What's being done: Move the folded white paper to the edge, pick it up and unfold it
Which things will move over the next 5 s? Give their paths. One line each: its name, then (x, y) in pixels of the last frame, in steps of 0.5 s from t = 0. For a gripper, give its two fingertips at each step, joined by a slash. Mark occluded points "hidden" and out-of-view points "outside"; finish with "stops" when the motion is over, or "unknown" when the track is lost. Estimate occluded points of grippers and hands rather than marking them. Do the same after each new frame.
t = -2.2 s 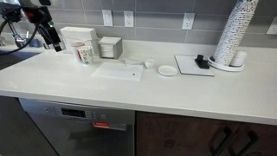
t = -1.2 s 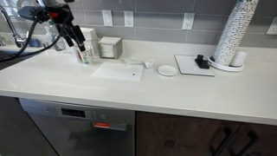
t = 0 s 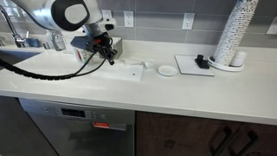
white paper sheet: (119, 71) (119, 71) (119, 71) (119, 71) (119, 72) (120, 79) (123, 89) (125, 95) stops
gripper: (113, 64)/(113, 64) (113, 65)/(113, 65) (115, 69)/(115, 69) (120, 71)/(120, 71) (121, 73)/(121, 73) (122, 79)/(122, 79) (126, 89)/(126, 89) (129, 95)/(129, 95) (130, 96)/(125, 96) (125, 87)/(108, 87) (114, 89)/(93, 80)

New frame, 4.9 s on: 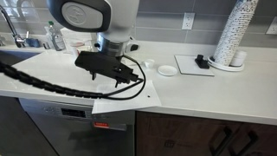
gripper: (116, 86)/(95, 80) (113, 95)/(94, 81) (111, 99)/(98, 79) (116, 108)/(106, 87) (123, 116)/(114, 97) (129, 110)/(123, 96) (130, 111)/(126, 101) (129, 109)/(127, 104) (129, 106)/(129, 105) (129, 108)/(128, 104) (129, 110)/(127, 104)

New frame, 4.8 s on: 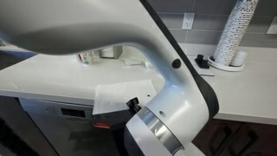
white paper sheet: (126, 96) (126, 96) (126, 96) (126, 94) (125, 86) (121, 72) (115, 65) (110, 66) (107, 69) (108, 74) (113, 78)
gripper: (129, 109)/(128, 104) (128, 111)/(126, 106) (128, 111)/(126, 107) (128, 106)/(128, 106) (125, 90)/(125, 90) (120, 64)/(119, 64) (114, 54)/(114, 54) (111, 50)/(110, 50) (107, 51)/(107, 51) (108, 57)/(108, 57) (114, 62)/(114, 62)

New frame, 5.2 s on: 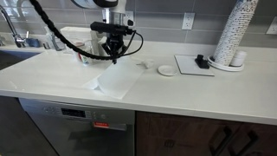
gripper: (115, 64)/(115, 64) (116, 69)/(116, 69) (120, 69)/(113, 68) (118, 69)/(103, 66) (122, 72)/(104, 73) (124, 68)/(108, 73) (124, 66)/(109, 71) (122, 66)/(111, 72) (123, 67)/(112, 74) (123, 71)/(114, 77) (123, 73)/(114, 79)

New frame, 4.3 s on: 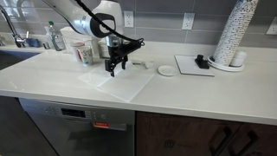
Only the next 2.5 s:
gripper: (124, 69)/(114, 76) (123, 73)/(114, 79) (123, 71)/(113, 77) (117, 64)/(103, 68) (117, 62)/(98, 63) (114, 54)/(93, 52)

